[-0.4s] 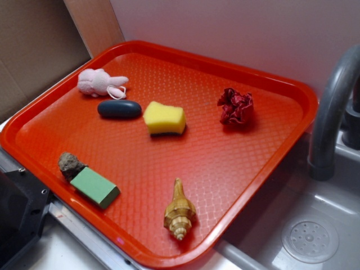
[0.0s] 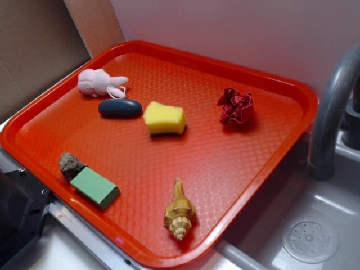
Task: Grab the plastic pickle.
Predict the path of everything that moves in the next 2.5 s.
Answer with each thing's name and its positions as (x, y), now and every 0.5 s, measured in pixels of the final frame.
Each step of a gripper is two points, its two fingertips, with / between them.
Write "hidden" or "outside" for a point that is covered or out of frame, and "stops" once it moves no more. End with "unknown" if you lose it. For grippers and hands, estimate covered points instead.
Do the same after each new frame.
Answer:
dark green plastic pickle: (120, 109) (120, 109) (121, 110) (124, 120) (127, 123) (129, 119)
robot's right gripper: outside (42, 42)/(48, 74) (111, 90)/(105, 116) (133, 115)/(123, 148) (134, 131)/(130, 151) (118, 111)/(120, 126)

